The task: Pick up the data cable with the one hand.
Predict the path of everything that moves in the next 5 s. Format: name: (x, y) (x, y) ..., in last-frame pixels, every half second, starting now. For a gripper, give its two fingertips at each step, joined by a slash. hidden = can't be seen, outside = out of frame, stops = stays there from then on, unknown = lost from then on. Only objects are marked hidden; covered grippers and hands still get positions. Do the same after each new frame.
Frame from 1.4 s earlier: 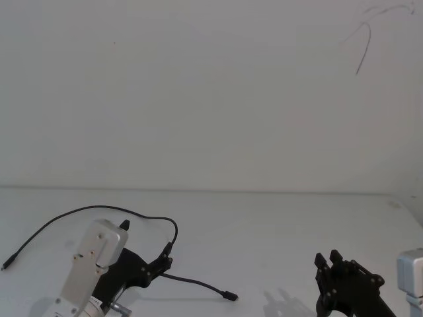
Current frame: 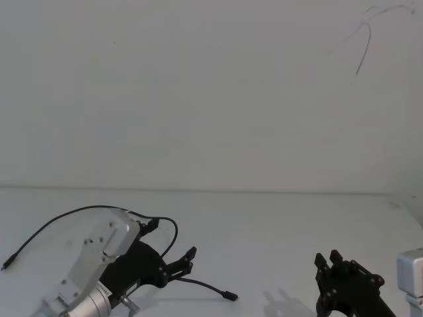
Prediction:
left gripper: (156, 220)/(195, 248) (172, 227)/(202, 259) (180, 234)/(203, 269) (176, 240)/(196, 276) (173, 247)/(190, 283) (174, 251)/(188, 288) (175, 253)/(187, 292) (176, 253)/(188, 293) (178, 256)/(189, 296) (178, 263)/(187, 304) (178, 269)/(185, 301)

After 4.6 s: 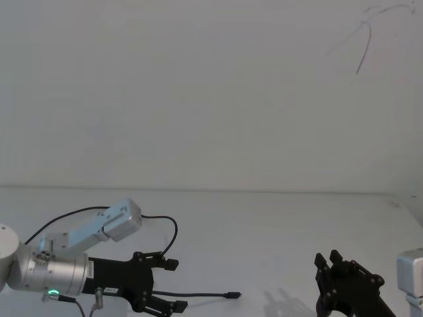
black data cable: (125, 249) (124, 250) (122, 247) (121, 246) (122, 244) (114, 248) (107, 251) (105, 252) stops
black screwdriver: (327, 298) (327, 298) (327, 298) (327, 298) (327, 298) (327, 298) (322, 291) (300, 268) (272, 251) (251, 243) (245, 238)
left gripper: (178, 265)/(186, 306) (178, 270)/(184, 300) (178, 278)/(180, 290) (178, 280)/(178, 285) (176, 274)/(176, 279) (159, 275)/(160, 281) (146, 280)/(147, 285) (141, 283)/(143, 289) stops
right gripper: (319, 254)/(334, 251) (319, 254)/(334, 251) (319, 254)/(334, 251) (319, 254)/(334, 251) (319, 254)/(334, 251) (319, 254)/(334, 251) (315, 248)/(330, 245) (295, 225)/(310, 223) (267, 210)/(282, 207) (245, 201)/(260, 199) (239, 197)/(254, 194)

